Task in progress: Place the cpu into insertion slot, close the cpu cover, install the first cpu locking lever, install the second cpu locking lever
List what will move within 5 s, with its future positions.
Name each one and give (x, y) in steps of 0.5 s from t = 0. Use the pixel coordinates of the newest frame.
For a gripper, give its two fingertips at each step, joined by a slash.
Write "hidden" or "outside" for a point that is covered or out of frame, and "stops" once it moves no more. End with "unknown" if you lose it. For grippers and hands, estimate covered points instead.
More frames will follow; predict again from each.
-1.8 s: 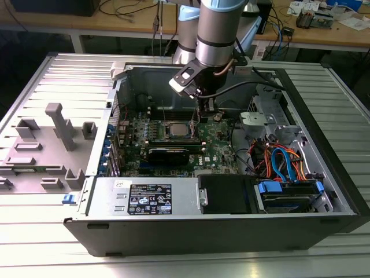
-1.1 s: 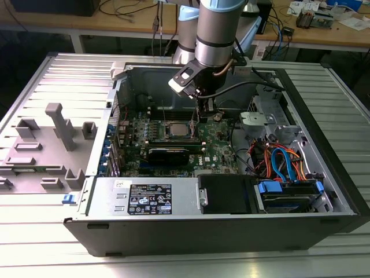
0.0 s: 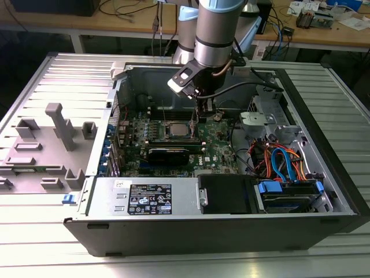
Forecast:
metal CPU socket cover: (193, 120) (192, 120) (192, 120) (192, 120) (182, 127) stops
gripper: (201, 122)/(201, 122) (200, 122)/(200, 122) (200, 122)/(200, 122) (200, 122)/(199, 122) (199, 122)/(199, 122) (198, 123)/(198, 123) (198, 123)/(198, 123) (196, 123)/(196, 123) (193, 123)/(193, 123) (190, 123)/(190, 123) (189, 124)/(189, 123)

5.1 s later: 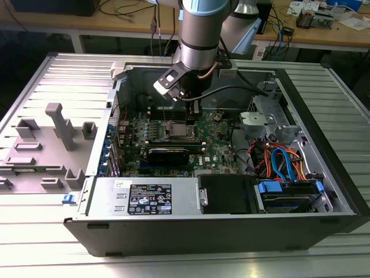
metal CPU locking lever: (188, 127) (188, 127) (188, 127) (188, 127) (188, 127) (188, 127) (186, 128) (183, 130) (180, 132) stops
gripper: (189, 124)/(189, 123) (189, 124)/(189, 124) (189, 124)/(189, 124) (189, 124)/(189, 124) (189, 124)/(188, 124) (188, 124)/(188, 124) (187, 125)/(187, 125) (181, 125)/(181, 125) (174, 126)/(174, 126) (171, 129)/(171, 129) (171, 130)/(171, 130)

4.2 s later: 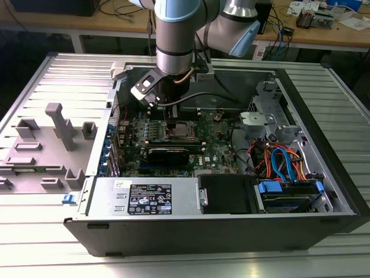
gripper: (172, 127)/(172, 127) (171, 129)/(171, 129) (171, 130)/(171, 130) (171, 130)/(171, 129) (174, 130)/(174, 129) (180, 130)/(180, 130) (181, 130)/(180, 130) (181, 130)/(181, 130) (181, 130)/(181, 130) (181, 129)/(181, 128) (181, 124)/(181, 124)

